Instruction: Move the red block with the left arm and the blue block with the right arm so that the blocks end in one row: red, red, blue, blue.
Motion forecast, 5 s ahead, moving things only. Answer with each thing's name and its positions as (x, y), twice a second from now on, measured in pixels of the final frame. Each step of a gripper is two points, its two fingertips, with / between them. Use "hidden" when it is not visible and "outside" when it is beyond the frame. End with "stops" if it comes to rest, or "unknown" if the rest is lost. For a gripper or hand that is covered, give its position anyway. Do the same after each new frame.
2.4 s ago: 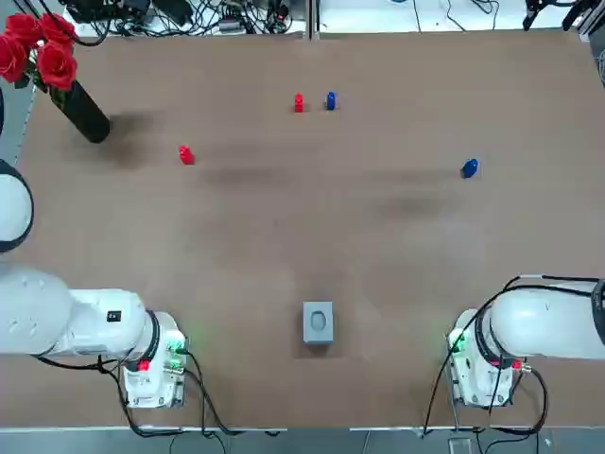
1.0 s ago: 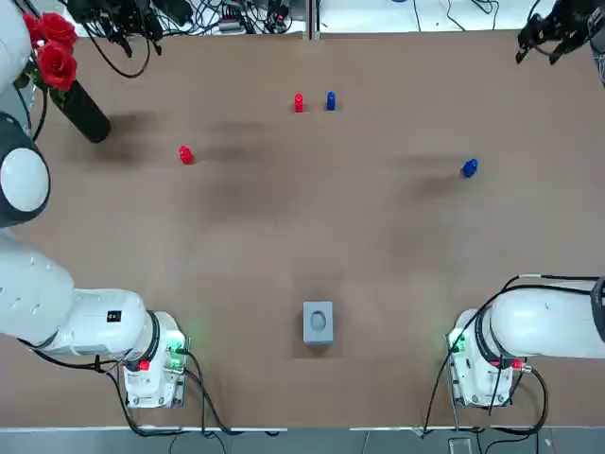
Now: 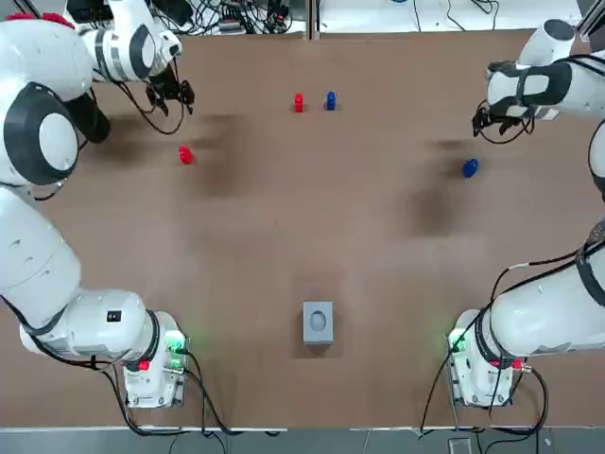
red block: (186, 155) (186, 155) (186, 155) (186, 155) (188, 147) (189, 139) (205, 124) (217, 117) (227, 110) (239, 107) (252, 104)
blue block: (470, 168) (470, 168) (470, 168) (470, 168) (470, 168) (471, 168) (470, 168) (467, 167) (459, 162) (449, 156) (437, 149)
left gripper: (166, 115)/(191, 113) (173, 146)/(195, 144) (177, 150)/(190, 149) (178, 153)/(189, 151) (181, 145)/(191, 143) (183, 137)/(193, 134) (199, 122)/(208, 119) (211, 115)/(220, 112) (223, 108)/(231, 105) (235, 104)/(244, 102) (247, 100)/(256, 97)
right gripper: (475, 136)/(500, 134) (466, 156)/(490, 153) (466, 165)/(485, 162) (467, 167)/(482, 166) (467, 167)/(480, 167) (467, 167)/(478, 167) (467, 165)/(476, 167) (464, 164)/(473, 166) (455, 159)/(465, 160) (445, 152)/(454, 154) (434, 145)/(443, 147)

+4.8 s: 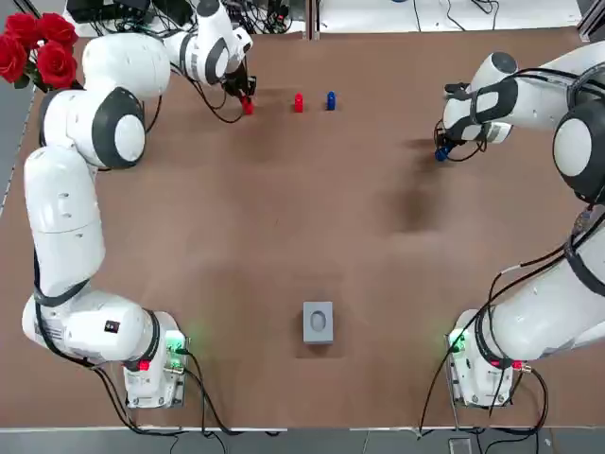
red block: (247, 106) (258, 101) (259, 98) (261, 97) stops
blue block: (442, 152) (430, 142) (417, 134) (405, 126) (394, 118) (382, 110) (374, 108) (367, 107) stops
left gripper: (242, 102)/(251, 99) (253, 97)/(263, 95) (254, 95)/(264, 92) (255, 95)/(266, 92) (255, 95)/(268, 93) (256, 95)/(271, 93) (234, 72)/(254, 71) (206, 43)/(233, 43) (157, 17)/(189, 17) outside outside
right gripper: (439, 149)/(448, 150) (427, 138)/(436, 140) (413, 130)/(423, 132) (401, 123)/(410, 124) (389, 115)/(399, 117) (378, 107)/(387, 109) (369, 105)/(379, 107) (362, 104)/(372, 106) (358, 104)/(373, 107) (361, 93)/(383, 97) (394, 58)/(421, 63)

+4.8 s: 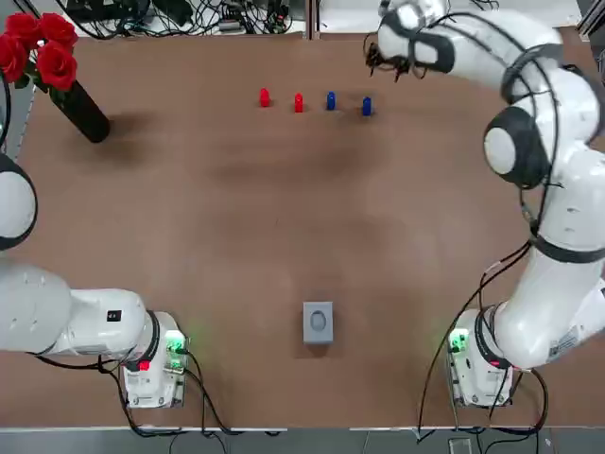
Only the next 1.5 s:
right gripper: (371, 77)/(395, 81) (430, 35)/(462, 41) (492, 19)/(531, 24) (527, 18)/(568, 19)

